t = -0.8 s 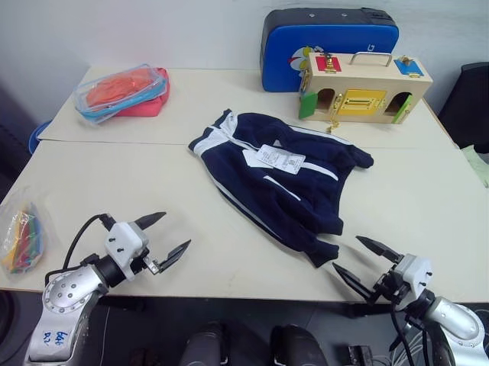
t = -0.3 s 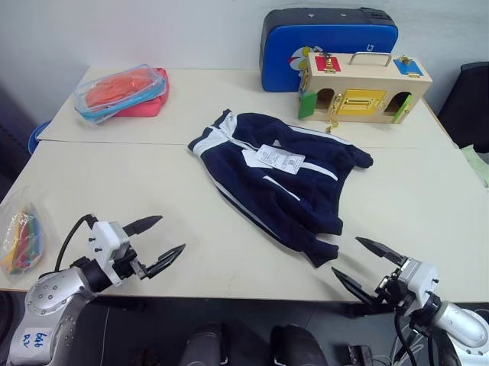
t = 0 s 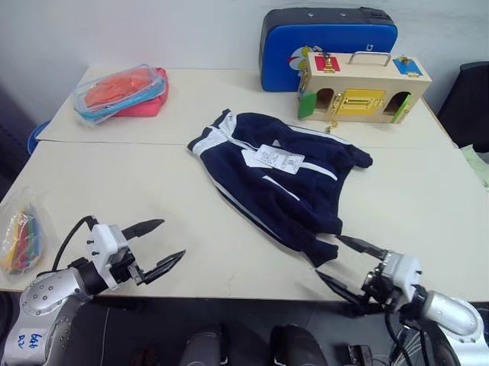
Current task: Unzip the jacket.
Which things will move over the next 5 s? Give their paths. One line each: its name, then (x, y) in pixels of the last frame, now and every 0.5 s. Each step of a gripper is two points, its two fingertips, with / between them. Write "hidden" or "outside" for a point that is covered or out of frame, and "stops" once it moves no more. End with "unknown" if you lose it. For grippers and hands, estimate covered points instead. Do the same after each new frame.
navy zip jacket: (283, 178) (285, 177) (287, 183) (298, 202) (301, 209) (301, 209) (297, 220) (284, 237) (279, 240) stops
white paper tags: (275, 159) (277, 157) (278, 158) (291, 175) (294, 181) (294, 181) (290, 205) (280, 231) (277, 238) stops
zipper slider: (231, 140) (231, 137) (233, 140) (235, 168) (234, 180) (234, 180) (228, 200) (215, 229) (210, 236) stops
left gripper: (164, 220)/(186, 250) (165, 217)/(184, 248) (169, 212)/(188, 244) (175, 214)/(192, 247) (205, 207)/(216, 242) (219, 199)/(226, 228) (202, 231)/(204, 241) (179, 266)/(178, 270) (164, 265)/(166, 284) (177, 234)/(183, 267) (204, 214)/(211, 249)
right gripper: (335, 236)/(315, 269) (284, 216)/(269, 235) (294, 232)/(292, 239) (331, 254)/(329, 264) (336, 234)/(335, 274) (330, 216)/(333, 237) (334, 251)/(335, 262) (348, 274)/(348, 281) (367, 268)/(357, 299) (335, 224)/(325, 256) (300, 208)/(293, 235)

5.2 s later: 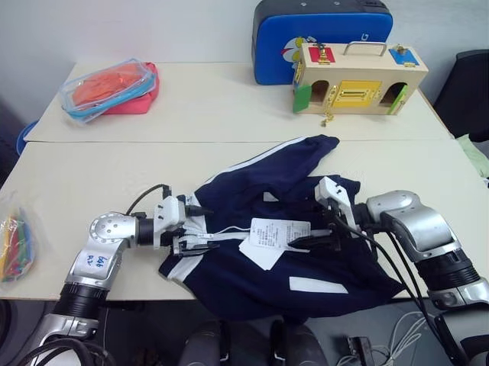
white paper tags: (275, 239) (275, 239) (273, 239) (267, 238) (261, 238) (261, 232) (276, 224) (303, 213) (371, 189) (416, 176) (423, 181)
zipper slider: (209, 236) (209, 236) (209, 236) (209, 236) (207, 236) (207, 236) (211, 235) (225, 233) (297, 217) (342, 204) (345, 200)
left gripper: (214, 213)/(220, 246) (216, 215)/(222, 249) (215, 217)/(221, 250) (211, 217)/(218, 251) (208, 217)/(215, 252) (219, 216)/(225, 248) (221, 215)/(228, 248) (211, 218)/(219, 250) (206, 221)/(215, 252) stops
right gripper: (294, 214)/(287, 244) (319, 233)/(318, 254) (311, 246)/(312, 257) (280, 246)/(281, 252) (255, 246)/(256, 248) (259, 238)/(260, 240) (276, 229)/(277, 231) (306, 219)/(307, 221) (373, 195)/(374, 197) (418, 182)/(419, 185) (424, 187)/(425, 189)

